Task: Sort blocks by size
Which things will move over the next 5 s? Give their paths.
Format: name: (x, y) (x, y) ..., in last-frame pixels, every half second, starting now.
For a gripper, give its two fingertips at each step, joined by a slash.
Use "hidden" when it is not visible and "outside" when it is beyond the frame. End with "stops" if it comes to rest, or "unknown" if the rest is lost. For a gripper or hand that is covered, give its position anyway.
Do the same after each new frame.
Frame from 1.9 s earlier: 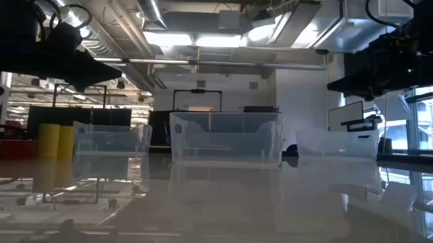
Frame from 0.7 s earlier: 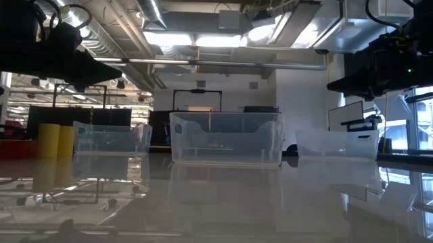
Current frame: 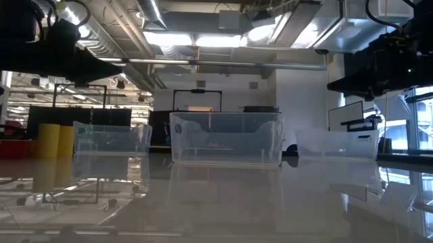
robot's left gripper: (121, 71)/(121, 71) (121, 60)/(121, 60) (121, 58)/(121, 58) (121, 60)/(121, 60) stops
robot's right gripper: (328, 90)/(328, 90) (328, 87)/(328, 87) (333, 62)/(332, 63) (338, 6)/(338, 7) (379, 27)/(379, 28) outside outside outside outside outside outside

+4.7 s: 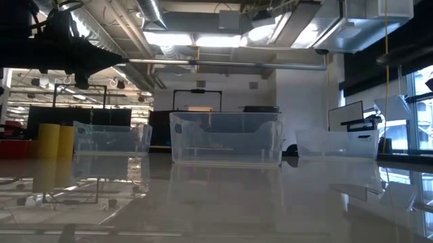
small red block: hidden hidden (361, 92) (339, 103) (326, 122) (328, 146) (331, 151) stops
robot's left gripper: (121, 61)/(121, 61) (121, 62)/(121, 62) (121, 61)/(121, 61) (121, 62)/(121, 62) (121, 67)/(121, 67) (121, 62)/(121, 61) (123, 47)/(120, 34) (136, 39)/(139, 24) (99, 72)/(111, 65) (79, 93)/(92, 94) (66, 119)/(80, 122)
robot's right gripper: outside outside (342, 90)/(342, 87) (318, 101)/(323, 98) (322, 114)/(329, 112) (318, 117)/(331, 113) (278, 72)/(285, 77) (278, 57)/(279, 66) (280, 56)/(279, 64) (283, 61)/(282, 68) (283, 61)/(282, 68)

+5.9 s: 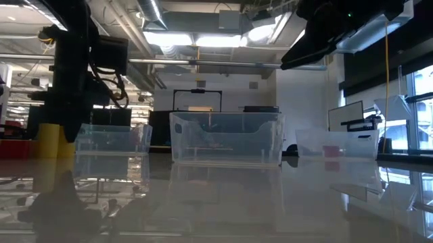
tall yellow block: (66, 142) (83, 120) (112, 91) (118, 99) (105, 139) stops
tall yellow block: (48, 141) (48, 141) (48, 141) (48, 141) (48, 141) (48, 141) (48, 141) (48, 141) (48, 141) (48, 141) (64, 128)
robot's left gripper: (62, 139)/(70, 141) (72, 116)/(78, 117) (117, 80)/(123, 82) (114, 98)/(121, 100) (110, 106)/(120, 109) (121, 89)/(129, 87) (93, 95)/(101, 92) (67, 115)/(75, 114) (48, 127)/(54, 128) (46, 134)/(51, 135) (50, 130)/(53, 131)

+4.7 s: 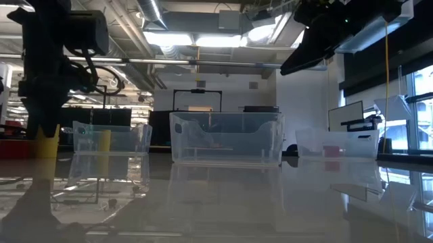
tall yellow block: (47, 141) (74, 119) (107, 94) (117, 100) (116, 119) (119, 123) (124, 146) stops
robot's left gripper: (47, 134)/(50, 135) (78, 111)/(81, 110) (117, 77)/(123, 79) (109, 93)/(116, 96) (112, 118)/(118, 120) (116, 119)/(122, 121) (113, 117)/(124, 121) (105, 92)/(115, 92) (73, 96)/(84, 98) (44, 121)/(56, 126) (34, 140)/(47, 144)

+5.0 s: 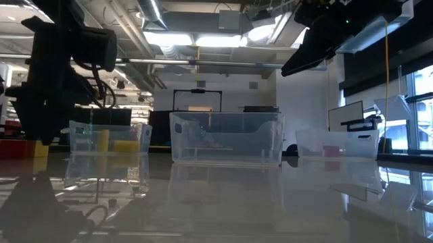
yellow cube: (38, 149) (58, 149) (72, 149) (72, 149) (74, 149) (80, 148) (109, 135) (159, 124) (199, 115) (198, 127) (194, 151)
robot's left gripper: (34, 140)/(47, 144) (70, 138)/(82, 136) (74, 130)/(88, 131) (70, 139)/(84, 142) (72, 144)/(82, 147) (73, 151)/(78, 153) (118, 122)/(123, 122) (186, 89)/(191, 84) (196, 114)/(201, 112) (194, 115)/(202, 112) (165, 85)/(171, 78)

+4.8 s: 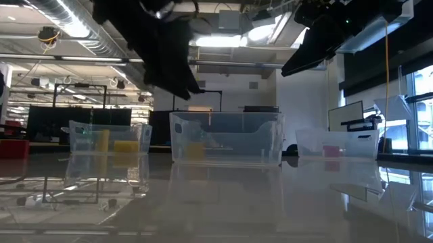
red cube: (14, 149) (14, 149) (14, 149) (14, 149) (14, 149) (40, 136) (66, 122) (120, 98) (181, 83) (205, 114) (214, 144)
robot's left gripper: (186, 96)/(194, 90) (117, 87)/(119, 82) (53, 110)/(55, 111) (30, 127)/(32, 131) (24, 142)/(25, 147) (9, 148)/(5, 154) (26, 141)/(23, 143) (132, 101)/(133, 98) (186, 82)/(189, 79) (205, 111)/(210, 110) (201, 112)/(208, 110)

